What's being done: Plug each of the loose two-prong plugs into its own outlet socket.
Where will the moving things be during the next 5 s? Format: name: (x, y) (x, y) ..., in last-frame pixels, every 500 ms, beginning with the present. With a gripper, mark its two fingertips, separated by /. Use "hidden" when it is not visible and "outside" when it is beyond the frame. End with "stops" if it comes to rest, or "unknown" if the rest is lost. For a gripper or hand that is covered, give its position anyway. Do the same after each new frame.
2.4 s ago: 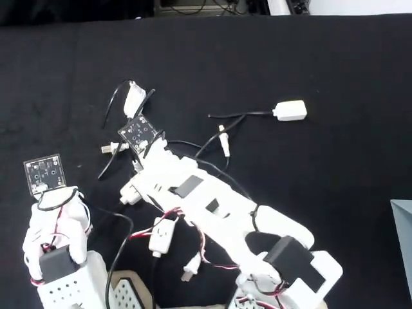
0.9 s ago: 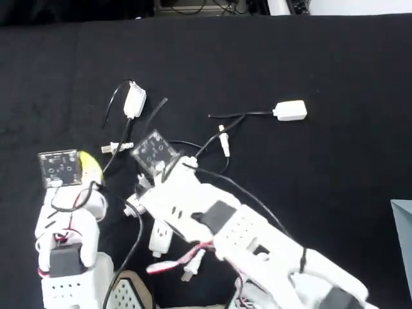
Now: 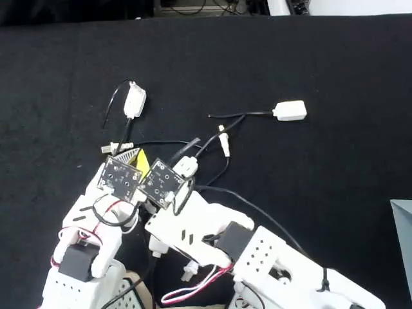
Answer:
white two-prong plug with black cord: (149, 206) (150, 207) (146, 204) (150, 200) (152, 199) (152, 199) (151, 193) (150, 185) (149, 183) (147, 182) (146, 181)
left gripper: (138, 148)/(142, 149) (140, 147)/(144, 148) (101, 137)/(105, 136) (123, 150)/(127, 150) (137, 155)/(141, 156) (116, 150)/(121, 150) (73, 165)/(79, 164) (44, 184)/(49, 182) (39, 183)/(44, 182) stops
right gripper: (144, 207)/(153, 203) (145, 207)/(153, 203) (141, 207)/(150, 201) (144, 203)/(153, 197) (146, 202)/(155, 196) (146, 202)/(155, 196) (145, 196)/(154, 190) (144, 188)/(154, 182) (143, 185)/(153, 180) stops

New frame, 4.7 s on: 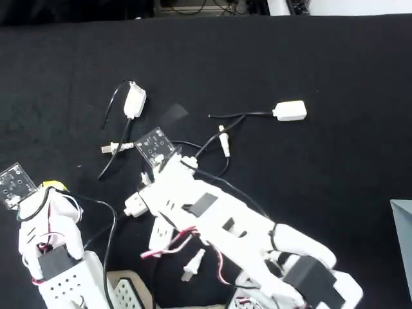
white two-prong plug with black cord: (146, 180) (146, 182) (150, 178) (164, 162) (161, 165) (150, 176) (152, 185) (158, 195) (163, 194) (167, 179) (163, 175)
white outlet socket with black cord: (140, 201) (142, 204) (143, 201) (154, 185) stops
left gripper: (39, 183)/(44, 182) (39, 185)/(44, 183) (39, 185)/(44, 183) (39, 185)/(44, 183) (39, 185)/(44, 183) (82, 160)/(86, 158) (129, 143)/(134, 144) (143, 141)/(147, 142) (129, 139)/(133, 139) (79, 141)/(84, 140) (53, 161)/(58, 159)
right gripper: (140, 184)/(150, 178) (141, 187)/(151, 180) (145, 183)/(154, 176) (158, 166)/(168, 160) (154, 169)/(165, 164) (144, 178)/(154, 171) (149, 189)/(158, 182) (154, 200)/(163, 192) (156, 199)/(165, 191) (154, 183)/(165, 175) (156, 177)/(166, 173)

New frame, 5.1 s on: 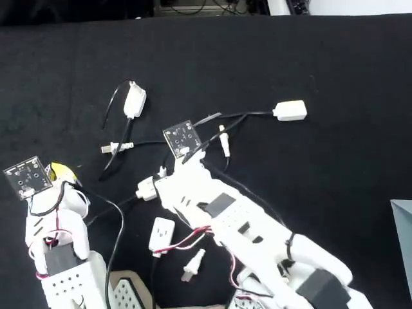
white two-prong plug with black cord: (162, 174) (170, 165) (186, 160) (198, 156) (198, 156) (198, 156) (199, 156) (199, 156) (189, 160) (173, 163) (164, 165)
left gripper: (48, 165)/(53, 163) (66, 171)/(71, 169) (115, 186)/(120, 185) (126, 206)/(131, 207) (138, 214)/(144, 215) (147, 211)/(154, 210) (149, 200)/(158, 197) (152, 189)/(161, 184) (131, 186)/(136, 179) (111, 190)/(115, 184) (111, 193)/(113, 187)
right gripper: (156, 176)/(167, 173) (164, 166)/(175, 164) (179, 158)/(193, 155) (191, 154)/(205, 150) (192, 153)/(205, 149) (192, 153)/(205, 150) (192, 154)/(206, 150) (192, 154)/(206, 151) (182, 160)/(195, 156) (167, 165)/(178, 161) (158, 168)/(169, 164)

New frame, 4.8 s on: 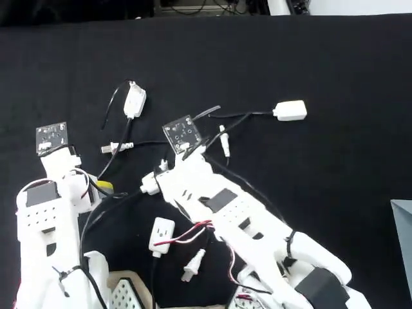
white two-prong plug with black cord: (164, 167) (164, 164) (164, 164) (165, 164) (162, 162) (158, 158) (159, 161) (168, 167) (170, 173) (171, 180) (177, 189)
white outlet socket with black cord: (158, 181) (158, 181) (157, 181) (157, 181) (157, 182) (157, 182) (159, 184) (163, 190) (164, 196) (164, 201) (169, 209)
right gripper: (158, 169)/(169, 165) (158, 166)/(169, 162) (159, 167)/(169, 162) (159, 167)/(170, 162) (157, 166)/(167, 160) (154, 164)/(163, 157) (155, 168)/(164, 160) (162, 173)/(172, 166) (164, 178)/(174, 172) (165, 185)/(175, 178) (172, 195)/(183, 188)

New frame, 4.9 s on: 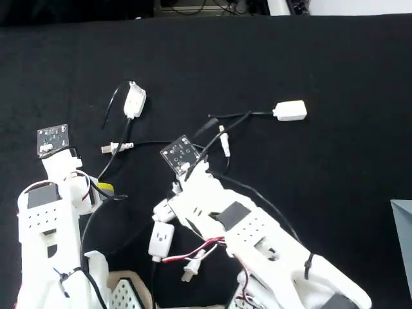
white two-prong plug with black cord: (177, 189) hidden hidden hidden (176, 191) (176, 187) (176, 181) (184, 173) (210, 158) (236, 147) (247, 145)
white outlet socket with black cord: (161, 241) (162, 244) (163, 246) (164, 248) stops
left gripper: (111, 194)/(114, 189) (111, 194)/(114, 189) (111, 194)/(114, 189) (112, 195)/(114, 189) (112, 195)/(114, 189) (112, 195)/(115, 189) (112, 195)/(115, 189) (115, 196)/(117, 190) (127, 201)/(130, 194) (146, 208)/(151, 201) (164, 214)/(173, 209)
right gripper: (171, 193)/(182, 187) (177, 200)/(187, 194) (181, 205)/(190, 199) (178, 201)/(187, 195) (175, 197)/(183, 191) (173, 192)/(181, 185) (173, 186)/(181, 179) (178, 179)/(189, 172) (203, 162)/(215, 158) (229, 149)/(242, 147) (240, 147)/(253, 145)

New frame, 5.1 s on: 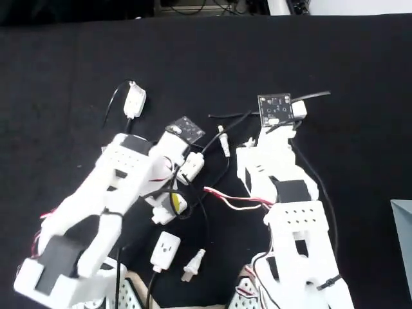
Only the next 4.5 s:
white two-prong plug with black cord: (248, 145) (248, 145) (246, 146) (243, 146) (242, 147) (240, 147) stops
white outlet socket with black cord: (169, 208) (155, 195) (151, 181) (146, 171) (142, 167) (138, 164) (140, 164) (142, 167) stops
left gripper: (167, 215)/(177, 211) (158, 204)/(170, 198) (150, 194)/(161, 190) (142, 188)/(151, 185) (132, 187)/(141, 184) (122, 187)/(131, 184) (143, 179)/(149, 174) (144, 184)/(151, 180) (144, 187)/(150, 185) (130, 169)/(137, 164)
right gripper: (241, 147)/(254, 145) (241, 147)/(254, 145) (239, 148)/(251, 145) (236, 148)/(249, 146) (235, 149)/(248, 146) (233, 149)/(246, 146) stops

